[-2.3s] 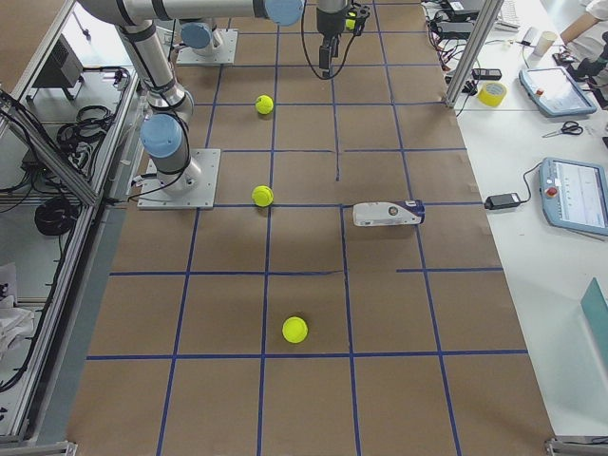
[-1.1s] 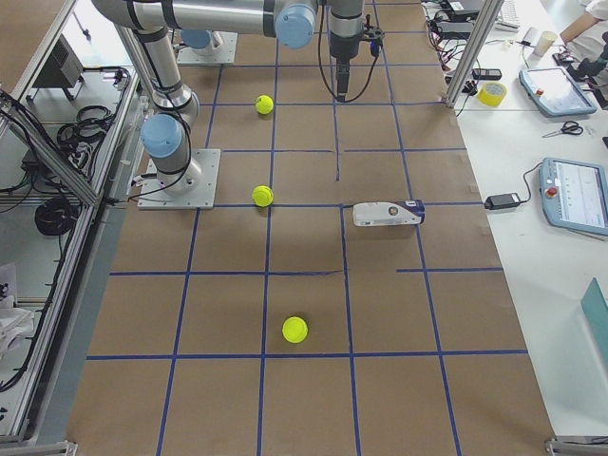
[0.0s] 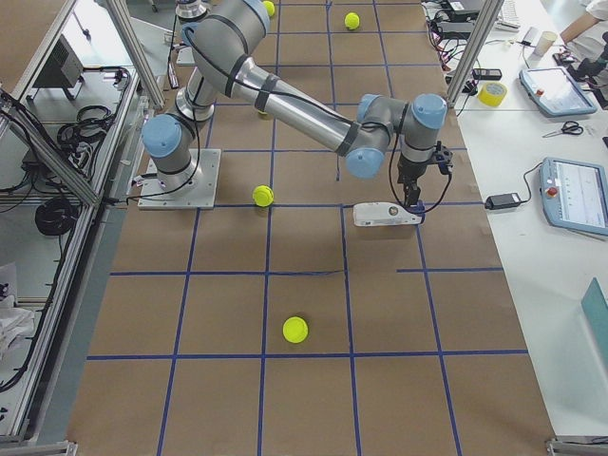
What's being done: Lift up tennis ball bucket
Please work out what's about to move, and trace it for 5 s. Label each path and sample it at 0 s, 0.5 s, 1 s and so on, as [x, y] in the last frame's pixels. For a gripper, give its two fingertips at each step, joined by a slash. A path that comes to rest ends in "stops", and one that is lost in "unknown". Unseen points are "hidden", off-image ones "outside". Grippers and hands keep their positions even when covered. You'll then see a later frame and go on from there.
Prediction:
white tennis ball can with blue end: [389, 214] [389, 214] [389, 214] [389, 214] [389, 214] [389, 214] [389, 213] [388, 202] [386, 178] [383, 152] [373, 124]
robot's right gripper: [400, 184]/[405, 206] [399, 196]/[404, 219] [390, 202]/[394, 224] [387, 204]/[390, 227] [385, 205]/[389, 228] [382, 206]/[386, 228] [382, 207]/[385, 227] [382, 207]/[385, 224] [383, 187]/[387, 204] [376, 149]/[381, 165] [370, 119]/[376, 133]

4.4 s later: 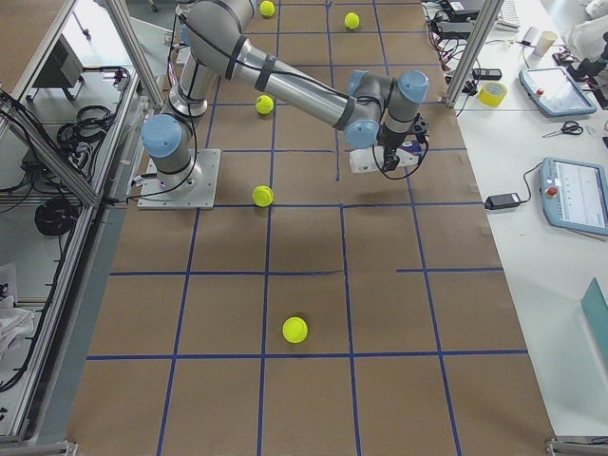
white tennis ball can with blue end: [385, 158] [375, 129] [365, 100] [354, 82] [343, 72] [335, 71] [332, 71] [335, 73] [337, 74] stops
robot's right gripper: [379, 157]/[383, 173] [372, 124]/[377, 138] [359, 98]/[367, 111] [342, 80]/[353, 90] [334, 74]/[348, 82] [326, 77]/[342, 80] [324, 74]/[342, 71] [327, 78]/[344, 74] [327, 80]/[346, 76] [328, 75]/[347, 72] [336, 64]/[357, 61]

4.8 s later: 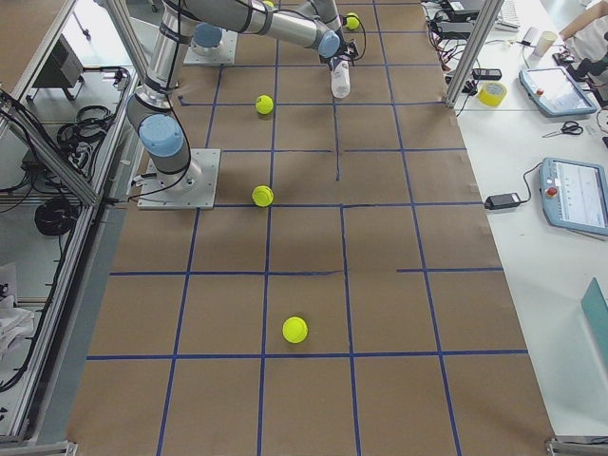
white tennis ball can with blue end: [340, 74] [339, 74] [339, 74] [338, 74] [338, 74] [338, 74] [341, 72] [345, 69] [349, 65] [358, 60] [364, 57]
robot's left gripper: outside outside [338, 13]/[340, 14] [341, 33]/[344, 31] [339, 47]/[343, 43] [337, 54]/[341, 49] [335, 59]/[339, 54] [336, 61]/[338, 59] [348, 50]/[349, 50] [364, 38]/[364, 38] [371, 38]/[371, 38]
robot's right gripper: [333, 68]/[353, 65] [343, 60]/[365, 60] [358, 64]/[380, 70] [357, 58]/[373, 72] [346, 56]/[353, 75] [334, 56]/[333, 75] stops

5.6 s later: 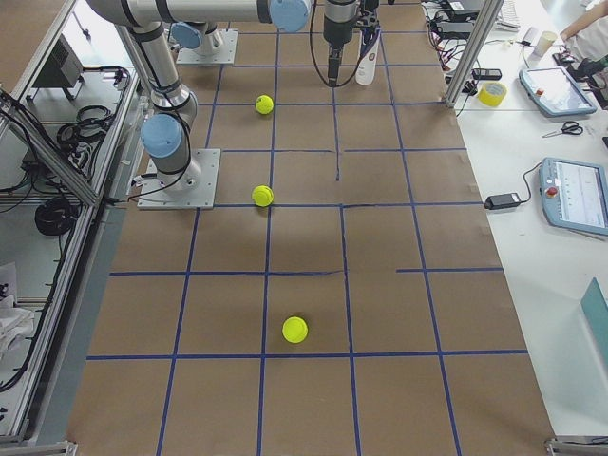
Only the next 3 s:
robot's left gripper: [369, 42]/[369, 42] [366, 46]/[366, 47] [365, 36]/[364, 47] [365, 13]/[365, 25] outside outside outside
robot's right gripper: [336, 65]/[333, 85] [332, 58]/[328, 78] [330, 58]/[325, 78] [328, 56]/[323, 77] [324, 48]/[320, 68] stops

